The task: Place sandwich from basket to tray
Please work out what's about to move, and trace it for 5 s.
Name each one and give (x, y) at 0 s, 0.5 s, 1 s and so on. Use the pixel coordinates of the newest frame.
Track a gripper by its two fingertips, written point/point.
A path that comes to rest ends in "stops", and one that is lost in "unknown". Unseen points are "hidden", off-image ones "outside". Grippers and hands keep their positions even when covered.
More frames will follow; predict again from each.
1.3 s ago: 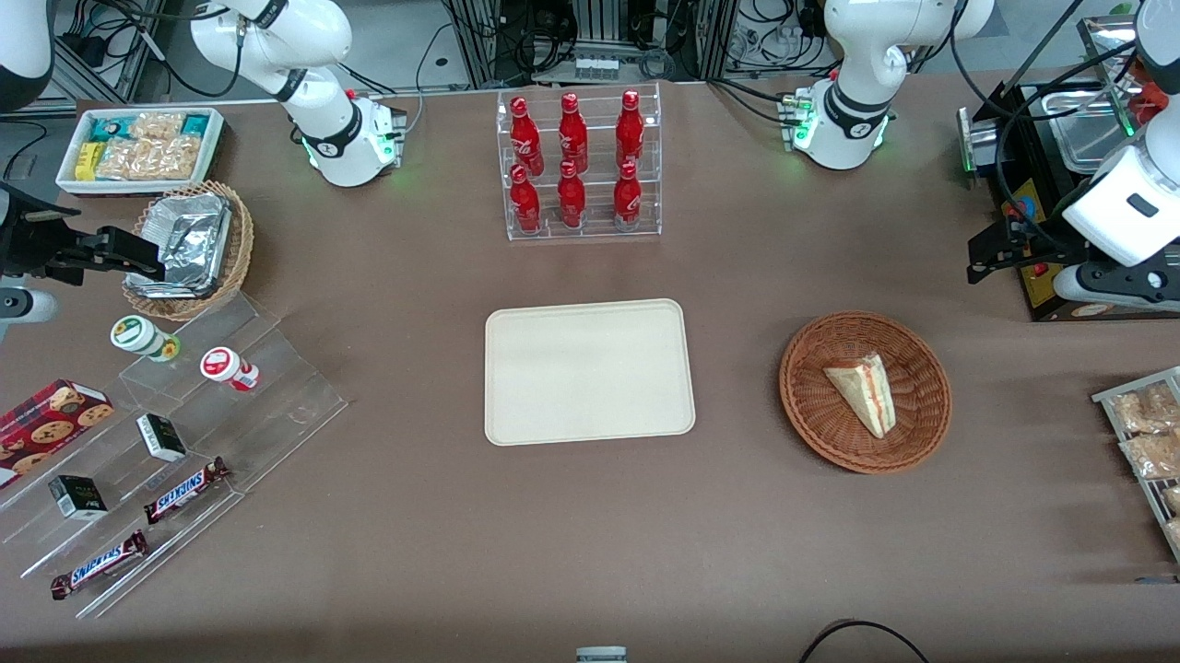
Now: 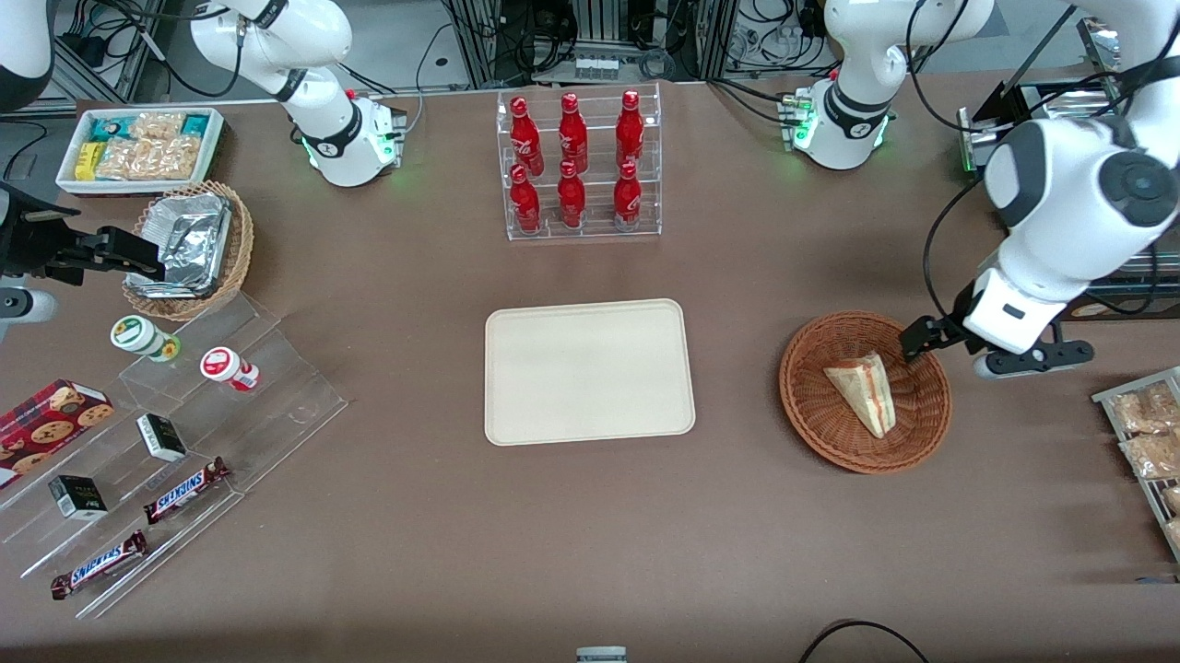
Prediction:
triangular sandwich: (863, 392) (863, 392) (863, 392) (863, 392) (863, 392) (872, 395) (834, 381) (761, 374) (684, 373) (606, 371) (582, 368)
gripper: (909, 358)/(966, 348) (883, 368)/(929, 348) (853, 373)/(897, 353) (844, 381)/(886, 361) (845, 383)/(873, 370) (861, 386)/(873, 381) (847, 356)/(856, 354) (709, 336)/(719, 336) (604, 337)/(613, 337) (581, 341)/(590, 341) (575, 343)/(583, 343)

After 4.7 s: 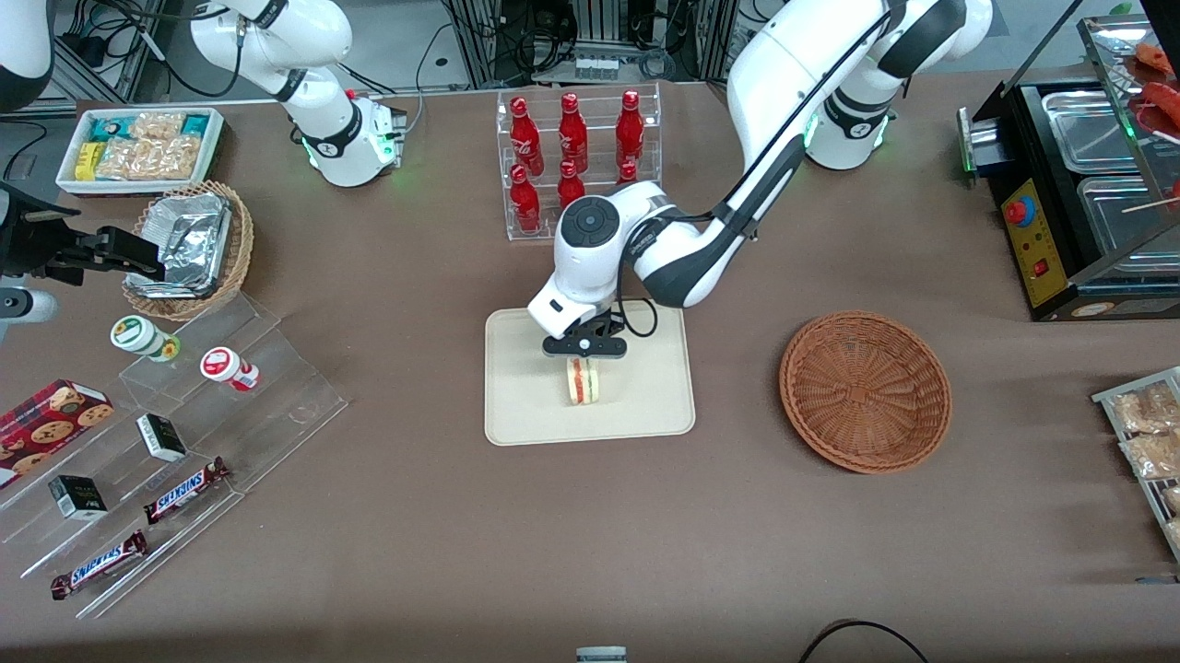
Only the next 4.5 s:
gripper: (579, 343)/(587, 344) (575, 343)/(583, 343) (562, 344)/(597, 344) (563, 352)/(616, 350) (652, 351)/(712, 341) (802, 330)/(871, 327) (907, 302)/(982, 304) (959, 273)/(1036, 277) (983, 251)/(1063, 254) (995, 261)/(1076, 262)

